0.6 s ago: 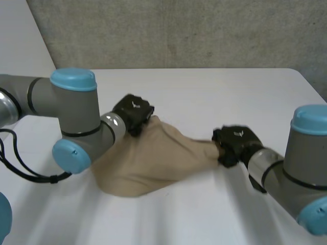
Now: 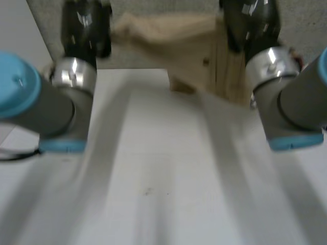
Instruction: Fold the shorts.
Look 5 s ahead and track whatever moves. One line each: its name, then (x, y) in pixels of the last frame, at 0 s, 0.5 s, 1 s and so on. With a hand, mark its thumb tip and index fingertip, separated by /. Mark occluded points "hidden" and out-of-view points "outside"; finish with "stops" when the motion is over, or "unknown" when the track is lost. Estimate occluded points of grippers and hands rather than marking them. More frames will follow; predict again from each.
khaki shorts: (195, 54) (190, 87) (185, 120) (183, 134) (179, 140) (181, 158) (184, 62) (179, 118) (177, 149) (176, 180) (172, 181)
left black-gloved robot hand: (107, 47)/(110, 28) (110, 106)/(116, 84) (112, 165)/(121, 140) (114, 176)/(118, 165) (87, 159)/(90, 147) (99, 156)/(102, 143) outside (92, 128)/(96, 115) (89, 186)/(94, 174) (110, 199)/(123, 176) (130, 148)/(148, 117)
right black-gloved robot hand: (231, 41)/(225, 20) (230, 91)/(224, 72) (228, 140)/(223, 124) (228, 161)/(223, 146) (241, 162)/(229, 146) (242, 164)/(231, 149) outside (220, 119)/(210, 103) (233, 182)/(220, 168) (247, 211)/(233, 199) (243, 202)/(230, 190)

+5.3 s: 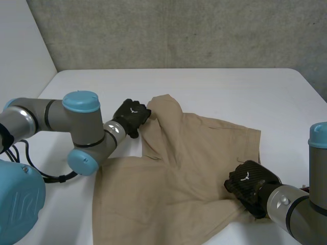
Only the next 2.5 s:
khaki shorts: (172, 181) (170, 179) (169, 178) (168, 175) (168, 171) (168, 171)
left black-gloved robot hand: (137, 135)/(148, 115) (127, 138)/(137, 122) (118, 141)/(126, 128) (100, 136)/(108, 111) (121, 239)/(131, 206) (120, 243)/(131, 229)
right black-gloved robot hand: (242, 202)/(229, 189) (240, 199)/(228, 187) (238, 197)/(226, 184) (231, 179)/(219, 162) (221, 155)/(216, 144) (222, 156)/(217, 146)

